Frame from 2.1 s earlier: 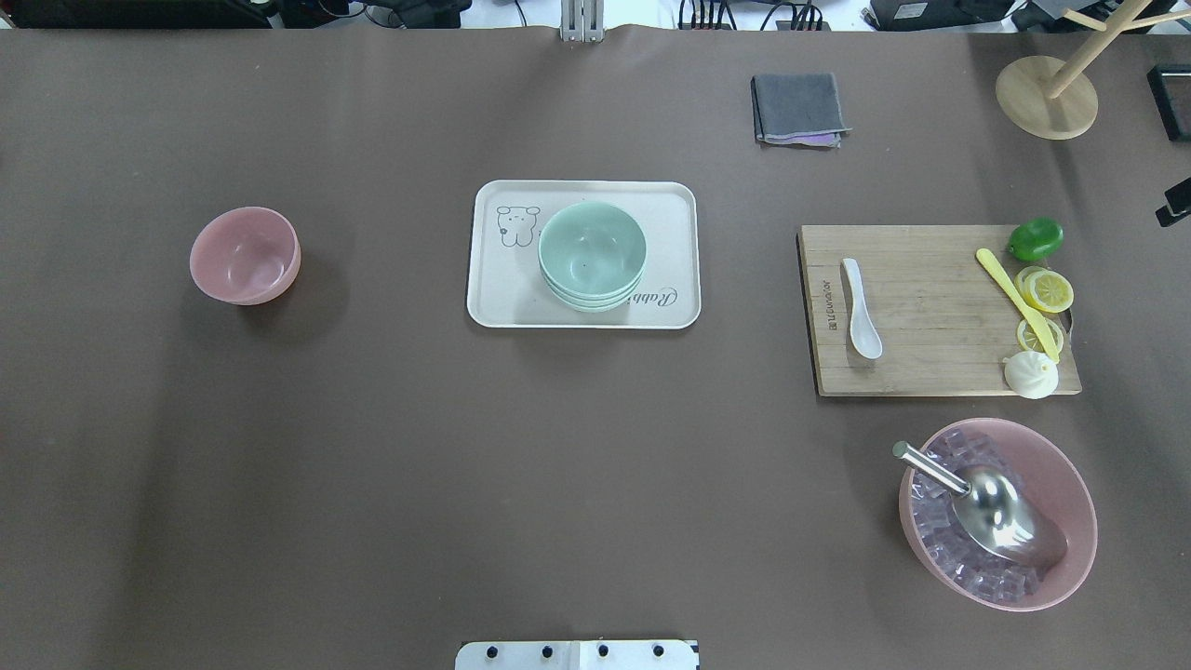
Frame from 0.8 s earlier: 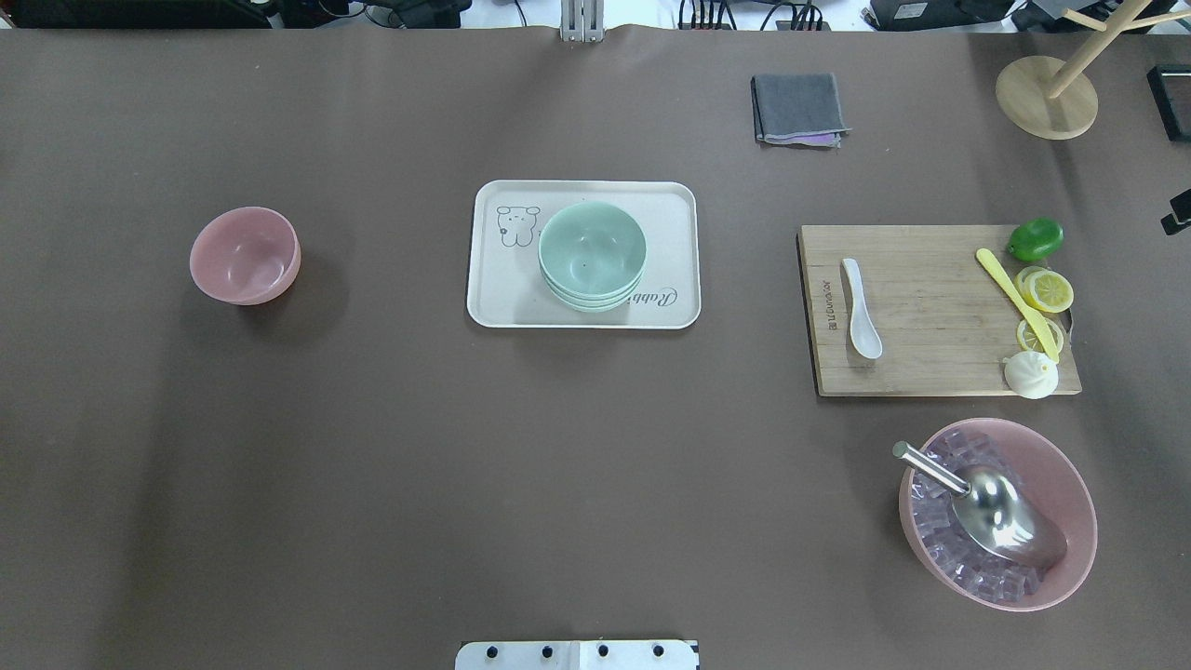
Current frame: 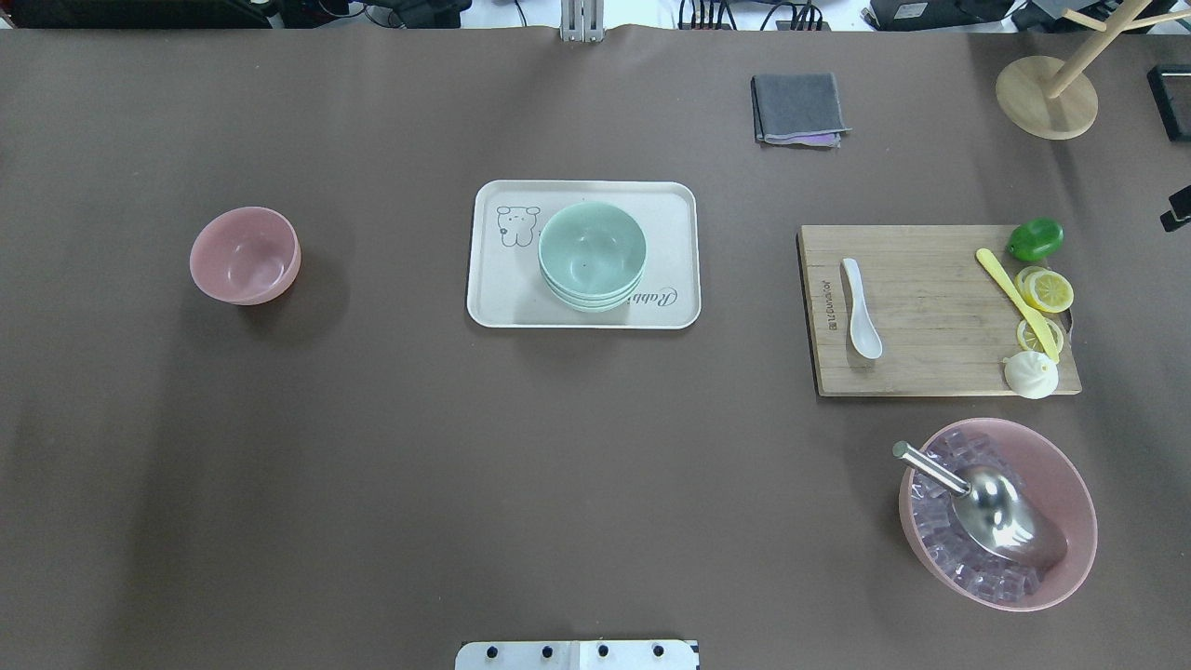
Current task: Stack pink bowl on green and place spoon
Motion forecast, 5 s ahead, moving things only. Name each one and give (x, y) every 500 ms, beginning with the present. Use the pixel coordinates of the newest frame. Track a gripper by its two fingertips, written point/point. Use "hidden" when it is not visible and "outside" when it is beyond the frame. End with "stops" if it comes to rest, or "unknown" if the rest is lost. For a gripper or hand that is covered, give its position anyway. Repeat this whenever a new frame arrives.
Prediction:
small pink bowl: (244, 255) (244, 255) (244, 255) (244, 255) (244, 255) (244, 255) (245, 257) (249, 263) (287, 240) (373, 180) (433, 143)
robot's left gripper: outside outside outside outside outside/(57, 235) (143, 262)/(205, 261) (164, 270)/(223, 269) (182, 274)/(215, 274) (218, 263)/(220, 263) (321, 199)/(324, 199) (443, 156)/(446, 155)
robot's right gripper: (1176, 224)/outside (1174, 222)/outside (1166, 224)/outside (1120, 232)/(1185, 215) (1045, 229)/(1106, 218) (941, 227)/(1001, 226) (886, 229)/(946, 229) (870, 240)/(930, 240) (846, 234)/(906, 234) (859, 265)/(922, 262) (864, 303)/(924, 298)

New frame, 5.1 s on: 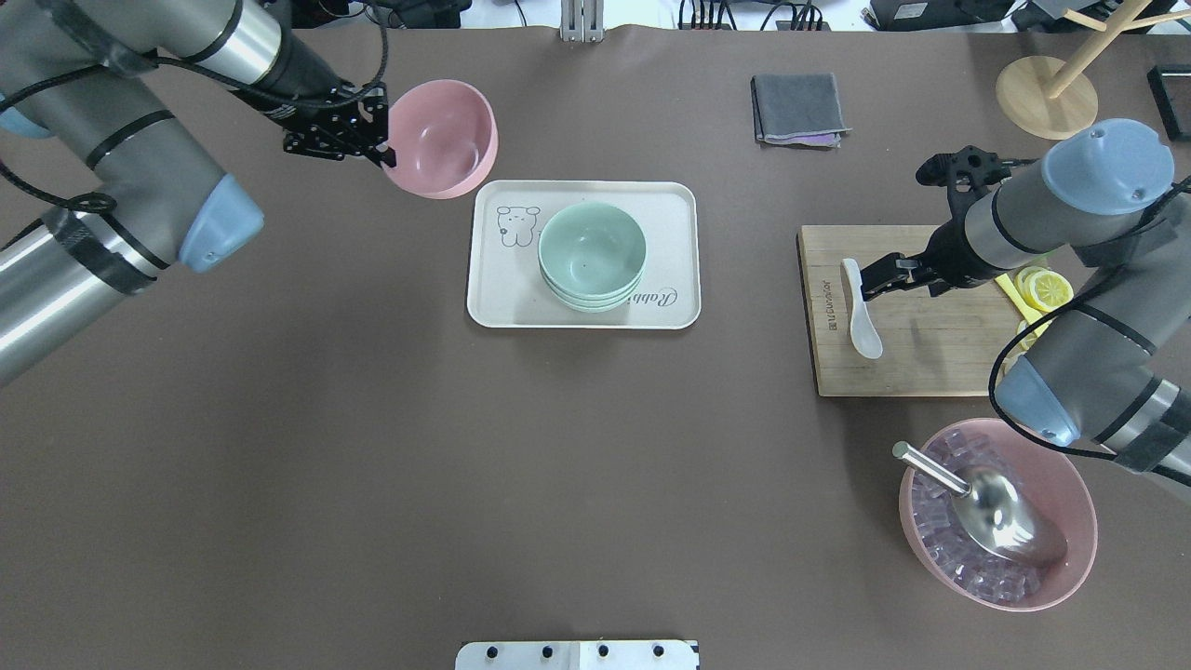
small pink bowl: (439, 140) (555, 156) (580, 193) (593, 233) stops
white ceramic spoon: (862, 311) (862, 311) (862, 311) (862, 311) (848, 306) (815, 287) (723, 261) (594, 247) (592, 272) stops
robot's left gripper: (454, 157)/(457, 156) (511, 176)/(514, 174) (541, 225)/(544, 224) (533, 232)/(547, 228) (485, 212)/(548, 192) (398, 180)/(467, 155) (247, 168)/(316, 148) (196, 166)/(265, 149) (191, 171)/(260, 154) (188, 178)/(257, 160) (76, 188)/(146, 185)
robot's right gripper: (862, 305)/(921, 300) (841, 315)/(894, 309) (834, 313)/(883, 307) (835, 309)/(876, 304) (844, 302)/(850, 302) (808, 278)/(812, 278) (680, 227)/(685, 228) (602, 224)/(607, 226) (599, 183)/(651, 208) (712, 144)/(779, 173) (988, 151)/(1056, 156)

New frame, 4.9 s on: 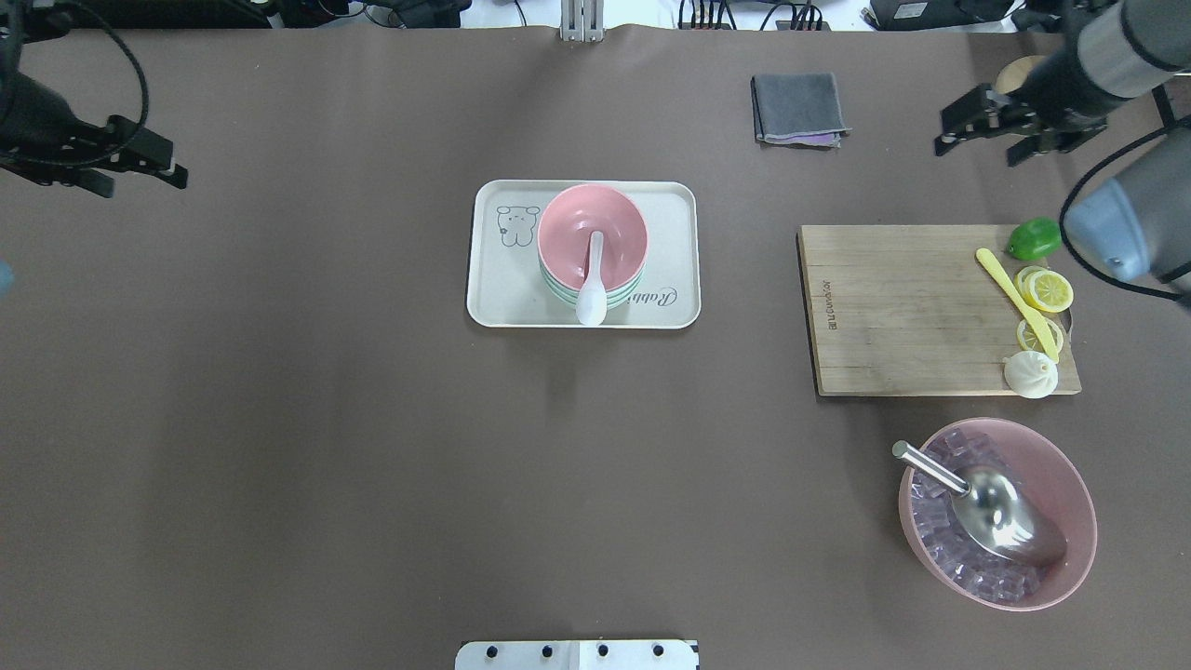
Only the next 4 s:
robot's left gripper: (113, 189)/(182, 181) outside outside outside outside outside outside stops
robot's right gripper: (937, 149)/(1005, 158) (1166, 175)/outside outside outside outside outside outside outside outside

